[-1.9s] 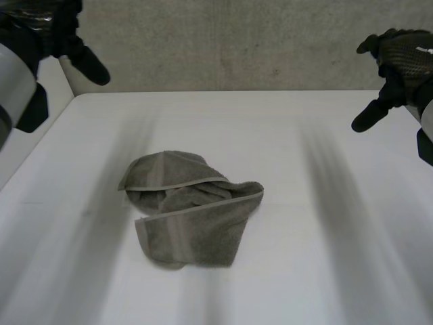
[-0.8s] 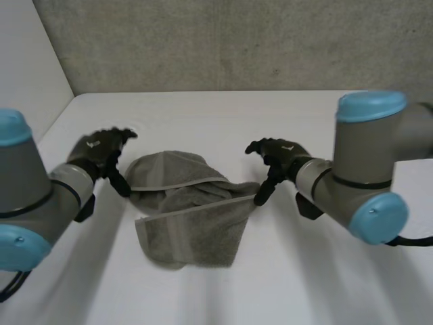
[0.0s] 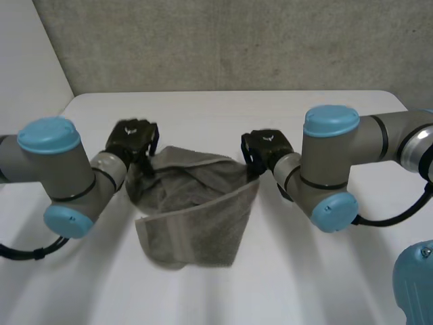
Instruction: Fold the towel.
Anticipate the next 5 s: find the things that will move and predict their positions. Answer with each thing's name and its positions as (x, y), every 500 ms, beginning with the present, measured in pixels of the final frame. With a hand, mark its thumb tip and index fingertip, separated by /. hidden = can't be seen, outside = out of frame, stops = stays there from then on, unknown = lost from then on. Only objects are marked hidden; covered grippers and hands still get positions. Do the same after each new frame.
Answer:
gray towel: (191, 206) (212, 173) (216, 166) (216, 166) (221, 164) (233, 164) (248, 165) (252, 164) (256, 163) (244, 158) (222, 151)
left robot hand: (150, 174)/(152, 154) (134, 56)/(121, 26) (150, 156)/(157, 115) (155, 181)/(164, 159) (138, 169)/(146, 151) (123, 163)/(131, 145) (128, 172)/(136, 155) (145, 184)/(154, 168) (162, 196)/(171, 180) (154, 161)/(164, 149) (129, 94)/(141, 88)
right robot hand: (252, 175)/(248, 165) (269, 60)/(259, 42) (261, 169)/(243, 126) (258, 182)/(246, 152) (293, 162)/(283, 139) (338, 142)/(327, 122) (361, 143)/(349, 119) (354, 180)/(338, 143) (346, 217)/(326, 167) (325, 229)/(306, 174) (295, 224)/(280, 170)

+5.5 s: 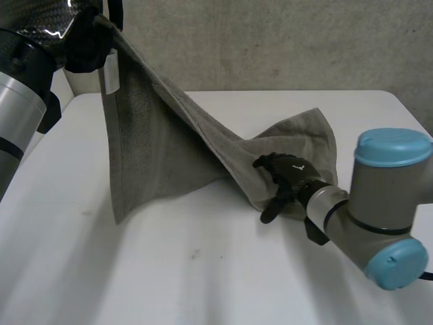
gray towel: (200, 144) (189, 144) (237, 184) (237, 181) (237, 178) (237, 176) (237, 176) (245, 150) (254, 156) (237, 37) (237, 173)
left robot hand: (104, 27)/(118, 28) (92, 24)/(105, 28) (122, 161)/(129, 158) (118, 146)/(125, 143) (114, 130)/(121, 129) (110, 117)/(118, 116) (106, 113)/(114, 113) (81, 80)/(91, 81) (94, 92)/(103, 90) (41, 0)/(51, 0) (98, 144)/(105, 142)
right robot hand: (265, 219)/(254, 165) (256, 178)/(256, 162) (316, 200)/(291, 175) (312, 204)/(289, 171) (308, 209)/(287, 168) (306, 216)/(289, 169) (317, 234)/(308, 192) (375, 138)/(365, 116) (370, 105)/(358, 91) (360, 12)/(352, 0) (306, 205)/(283, 193)

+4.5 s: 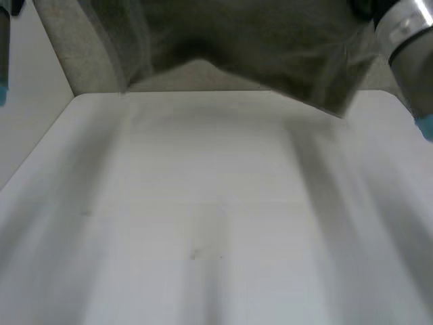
gray towel: (237, 37) (237, 173) (242, 175) (242, 174) (244, 177) (257, 200) (255, 193) (254, 186) (254, 184) (254, 184) (282, 189)
left robot hand: (41, 0)/(51, 0) (98, 144)/(105, 142) (93, 139)/(101, 138) (93, 139)/(101, 138) (94, 149)/(102, 149) (99, 182)/(109, 178) (119, 166)/(128, 138) (139, 149)/(146, 98) (133, 155)/(138, 83) (126, 161)/(127, 86) (125, 163)/(126, 88)
right robot hand: (360, 12)/(352, 0) (306, 205)/(283, 193) (344, 240)/(331, 186) (347, 231)/(343, 210) (361, 221)/(355, 209) (411, 213)/(387, 192) (383, 175)/(361, 145) (356, 138)/(335, 98) (375, 186)/(360, 136) (385, 200)/(378, 180) (412, 157)/(405, 140)

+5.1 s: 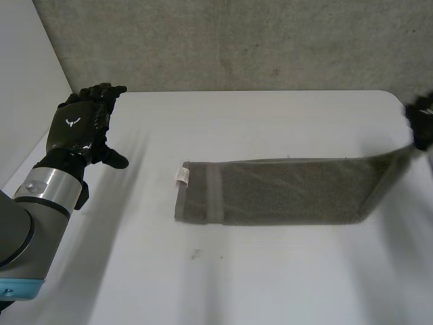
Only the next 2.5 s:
gray towel: (290, 190) (245, 190) (246, 191) (229, 193) (219, 194) (219, 194)
left robot hand: (125, 164)/(126, 89) (134, 169)/(136, 95) (180, 190)/(193, 123) (173, 186)/(194, 121) (142, 156)/(145, 83) (199, 219)/(208, 162)
right robot hand: (419, 146)/(411, 129) (212, 201)/(195, 182) (309, 217)/(287, 167) (263, 180)/(244, 147) (213, 194)/(179, 139) (242, 215)/(225, 166)

